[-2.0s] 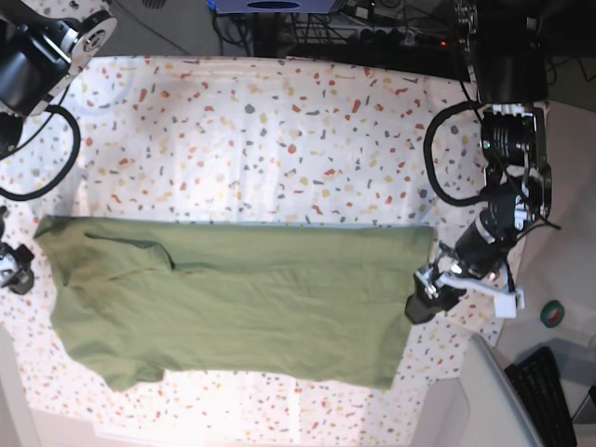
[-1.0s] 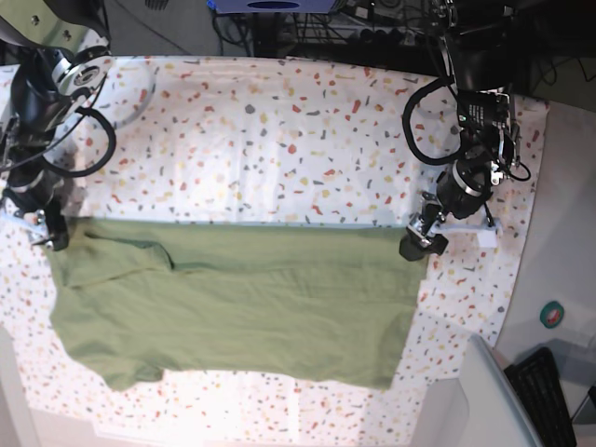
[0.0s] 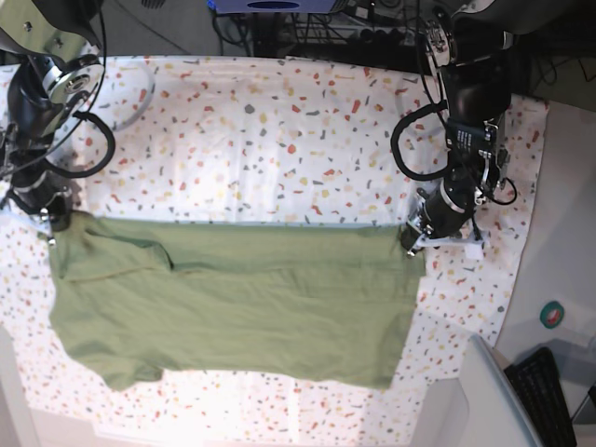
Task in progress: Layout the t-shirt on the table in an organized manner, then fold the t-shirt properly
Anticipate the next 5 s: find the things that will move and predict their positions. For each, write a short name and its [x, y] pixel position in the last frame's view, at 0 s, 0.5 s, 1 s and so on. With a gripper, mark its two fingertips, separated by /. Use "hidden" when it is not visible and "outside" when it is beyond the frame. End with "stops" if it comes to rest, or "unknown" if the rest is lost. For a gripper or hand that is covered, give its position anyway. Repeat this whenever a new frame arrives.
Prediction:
green t-shirt: [233, 298] [231, 237] [243, 196] stops
robot's left gripper: [406, 237]/[405, 238] [424, 180]/[423, 181] [434, 136]/[432, 137] [468, 132]/[446, 153] [523, 179]/[500, 199] [516, 167]/[493, 188] [516, 166]/[493, 187] [515, 160]/[493, 180] [497, 173]/[472, 190] [453, 266]/[425, 280] [453, 262]/[422, 272]
robot's right gripper: [57, 226]/[57, 225] [33, 177]/[33, 176] [52, 127]/[51, 126] [20, 134]/[11, 107] [54, 254]/[34, 236] [57, 262]/[35, 246] [60, 311]/[34, 300] [74, 278]/[48, 270] [61, 285]/[60, 284] [80, 293]/[78, 293] [85, 289]/[83, 288]

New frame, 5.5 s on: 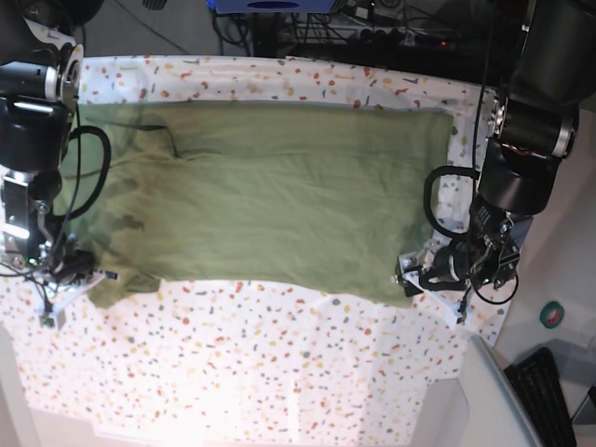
green t-shirt: [242, 196] [242, 196] [243, 192] [244, 182] [245, 172] [247, 178] [248, 179] [248, 179] [248, 179] [248, 180] [245, 184]
robot's left gripper: [426, 266]/[394, 273] [397, 266]/[395, 266] [394, 260]/[393, 260] [405, 235]/[404, 235] [419, 202]/[417, 202] [444, 192]/[413, 197] [479, 247]/[450, 260] [459, 250]/[427, 258] [440, 251]/[408, 259] [416, 258]/[415, 259] [398, 272]/[397, 272]
robot's right gripper: [83, 289]/[82, 288] [83, 289]/[82, 288] [77, 282]/[75, 282] [79, 246]/[77, 246] [71, 225]/[69, 225] [71, 225]/[70, 225] [72, 224]/[71, 224] [72, 226]/[71, 226] [72, 226]/[71, 226] [72, 229]/[71, 229] [79, 278]/[77, 278]

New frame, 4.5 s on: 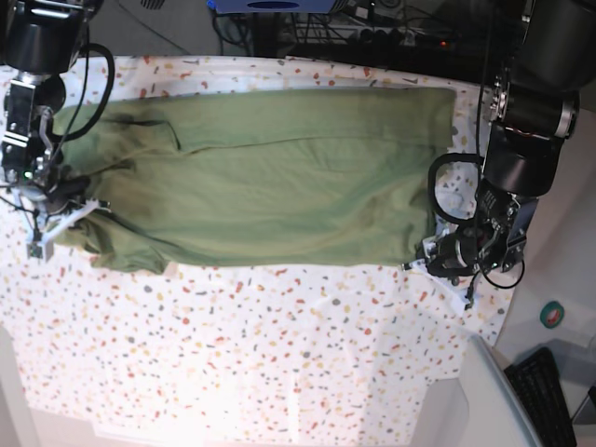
green t-shirt: [248, 180] [245, 184] [244, 184] [242, 184] [236, 179] [239, 172] [239, 173] [239, 173] [239, 173] [236, 175] [230, 174]
robot's left gripper: [416, 258]/[415, 259] [398, 272]/[397, 272] [412, 260]/[410, 260] [410, 255]/[409, 255] [412, 254]/[411, 255] [419, 256]/[418, 256] [419, 270]/[418, 271] [419, 269]/[417, 269] [418, 264]/[417, 264] [409, 268]/[407, 268] [400, 262]/[399, 262]
robot's right gripper: [72, 229]/[71, 229] [79, 278]/[77, 278] [85, 293]/[71, 289] [60, 252]/[60, 252] [53, 226]/[53, 226] [41, 258]/[41, 258] [58, 279]/[37, 269] [75, 279]/[53, 273] [75, 266]/[58, 261] [65, 271]/[63, 270] [55, 276]/[53, 275]

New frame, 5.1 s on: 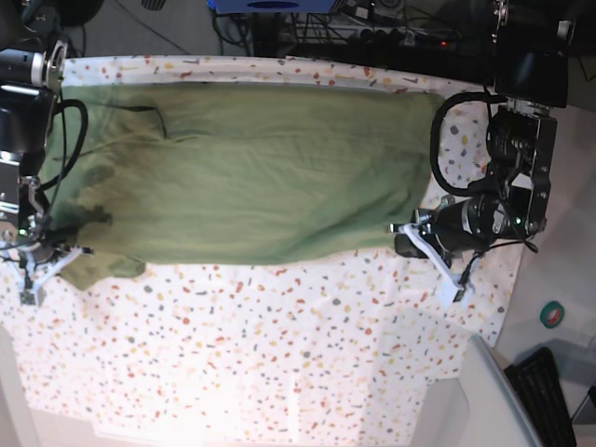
green t-shirt: [229, 173] [229, 173] [230, 173] [230, 173] [231, 174] [230, 180] [228, 178] [227, 167] [227, 157] [227, 153] [226, 150]
robot's left gripper: [399, 249]/[398, 249] [399, 247]/[397, 246] [406, 248]/[404, 248] [408, 246]/[407, 246] [408, 246]/[406, 246] [408, 251]/[407, 251] [424, 246]/[423, 246] [418, 219]/[416, 219] [412, 182]/[411, 182] [410, 151]/[408, 150] [410, 143]/[408, 143]
robot's right gripper: [54, 276]/[52, 275] [64, 267]/[49, 264] [86, 300]/[61, 292] [88, 278]/[69, 272] [91, 276]/[82, 273] [84, 299]/[83, 299] [71, 300]/[70, 300] [65, 250]/[64, 249] [65, 195]/[64, 195] [56, 195]/[55, 195] [62, 183]/[61, 183]

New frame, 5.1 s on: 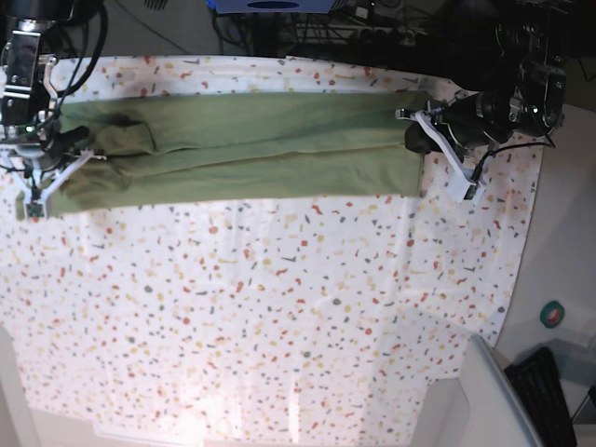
green t-shirt: [226, 150] [226, 149] [223, 146] [222, 146] [221, 145] [223, 145] [223, 149] [223, 149] [223, 149] [223, 149] [242, 153]
robot's left gripper: [410, 143]/[408, 143] [409, 135]/[407, 134] [418, 147]/[392, 140] [385, 138]/[385, 138] [390, 155]/[389, 155] [357, 155]/[357, 155] [359, 206]/[359, 206] [443, 173]/[436, 172] [429, 154]/[402, 157] [394, 151]/[368, 152] [436, 161]/[434, 161]
robot's right gripper: [61, 183]/[59, 183] [60, 179]/[59, 179] [65, 190]/[36, 186] [42, 195]/[42, 194] [31, 181]/[30, 180] [31, 191]/[31, 191] [32, 184]/[32, 184] [26, 188]/[26, 188] [36, 191]/[36, 190] stops

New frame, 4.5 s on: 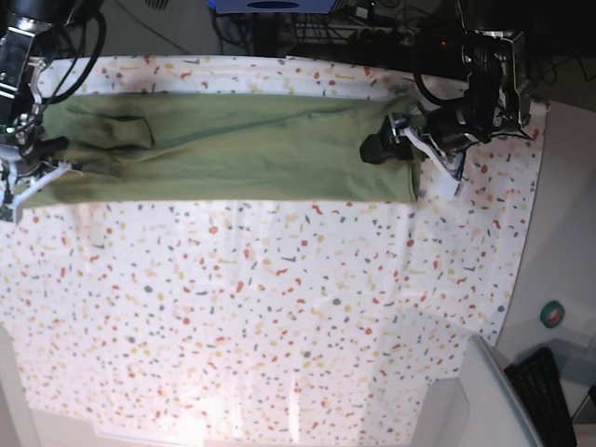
green t-shirt: [223, 149] [242, 153] [260, 157] [231, 156] [223, 155] stops
robot's left gripper: [394, 151]/[368, 152] [436, 161]/[434, 161] [402, 170]/[399, 170] [308, 175]/[305, 175] [286, 174]/[283, 173] [283, 180]/[280, 180] [276, 177]/[274, 177] [271, 169]/[268, 169] [262, 179]/[259, 178] [262, 175]/[260, 175] [262, 169]/[260, 168]

